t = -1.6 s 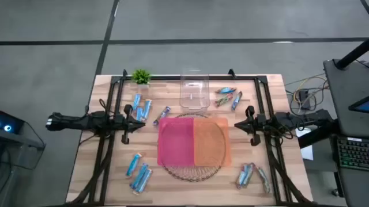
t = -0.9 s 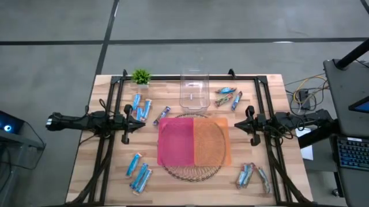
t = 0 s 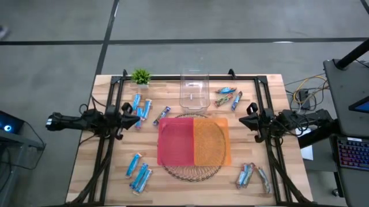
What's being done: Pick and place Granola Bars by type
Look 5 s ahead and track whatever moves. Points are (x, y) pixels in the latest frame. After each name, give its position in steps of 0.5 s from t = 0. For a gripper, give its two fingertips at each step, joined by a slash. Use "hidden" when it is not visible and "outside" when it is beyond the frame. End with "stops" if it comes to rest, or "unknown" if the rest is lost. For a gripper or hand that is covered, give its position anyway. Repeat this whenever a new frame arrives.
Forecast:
robot's left gripper: (144, 120)/(143, 120) (136, 113)/(136, 113) (125, 102)/(125, 102) (127, 95)/(127, 95) (140, 93)/(140, 93) (146, 94)/(146, 95) (146, 92)/(146, 92) (146, 92)/(146, 92) stops
robot's right gripper: (239, 119)/(239, 119) (242, 109)/(242, 109) (259, 95)/(259, 95) (259, 89)/(259, 89) (250, 89)/(250, 89) (245, 91)/(245, 91) (247, 82)/(247, 82) (244, 72)/(244, 72) (250, 62)/(250, 62) (253, 60)/(253, 60) (243, 59)/(243, 59)

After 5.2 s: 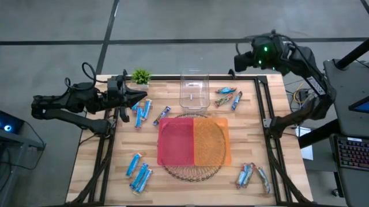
robot's right gripper: (241, 56)/(241, 56) (250, 61)/(250, 61) (246, 69)/(246, 69) (242, 85)/(248, 86) (241, 97)/(252, 97) (231, 94)/(240, 96) (233, 98)/(241, 102) (234, 101)/(241, 104) (233, 102)/(241, 105) stops

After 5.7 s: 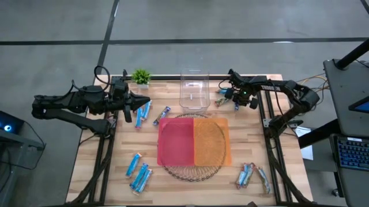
blue wrapped granola bar with dark back: (238, 101) (233, 94) (228, 87) (223, 80) (208, 75) (199, 80) (199, 87) (198, 92) (194, 99) stops
robot's right gripper: (235, 104)/(237, 105) (236, 97)/(237, 98) (232, 88)/(234, 89) (219, 83)/(220, 84) (204, 78)/(206, 78) (196, 81)/(197, 82) (198, 89)/(199, 90) (198, 91)/(199, 91) (198, 92)/(202, 93) (196, 94)/(201, 94) (201, 92)/(202, 91)

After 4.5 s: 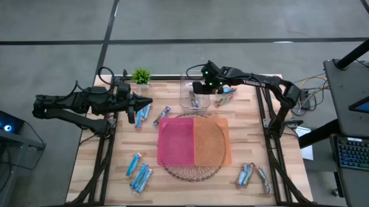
robot's left gripper: (153, 100)/(153, 100) (155, 101)/(155, 101) (160, 105)/(160, 105) (161, 105)/(161, 105) (157, 98)/(157, 98) (145, 86)/(146, 88) (149, 91)/(153, 97) (135, 85)/(142, 88) (133, 86)/(141, 88) (132, 94)/(140, 96) (132, 98)/(139, 99)
robot's right gripper: (196, 94)/(201, 94) (201, 92)/(202, 91) (213, 94)/(213, 94) (222, 105)/(222, 105) stops

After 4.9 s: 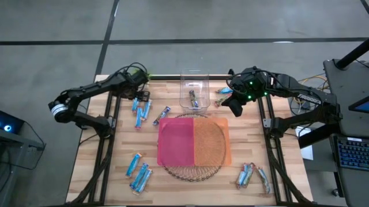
light blue wrapped granola bar: (136, 102) (136, 102) (136, 102) (136, 102) (137, 102) (138, 101) (139, 100) (148, 104) (158, 111) (168, 118) (174, 123)
robot's left gripper: (132, 97)/(139, 98) (132, 102)/(139, 102) (134, 104)/(140, 104) (134, 105)/(140, 106) (136, 106)/(138, 106) (137, 106)/(138, 106) (139, 102)/(141, 102) (148, 108)/(149, 108) (162, 115)/(163, 115) (170, 123)/(170, 123) (173, 126)/(174, 126)

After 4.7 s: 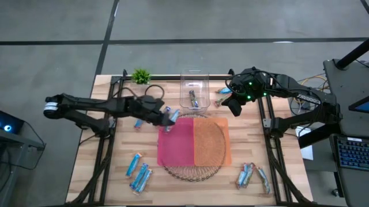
light blue wrapped granola bar: (172, 121) (176, 124) (180, 127) (179, 127) (177, 127) (175, 128) stops
robot's left gripper: (174, 124)/(174, 124) (174, 128)/(175, 128) (177, 130)/(178, 131) (171, 127)/(171, 128) (171, 128)/(171, 129) (172, 129)/(172, 130) (171, 126)/(172, 131) (170, 127)/(170, 131) (173, 128)/(173, 128) (178, 115)/(178, 115) (167, 107)/(167, 107)
robot's right gripper: (222, 104)/(222, 104) (222, 104)/(222, 104) (222, 104)/(222, 104) (222, 104)/(222, 104) (222, 103)/(222, 103) (222, 103)/(222, 103) (222, 103)/(222, 103) (222, 103)/(222, 103) (222, 103)/(222, 103) (222, 103)/(222, 103) (227, 92)/(227, 92)

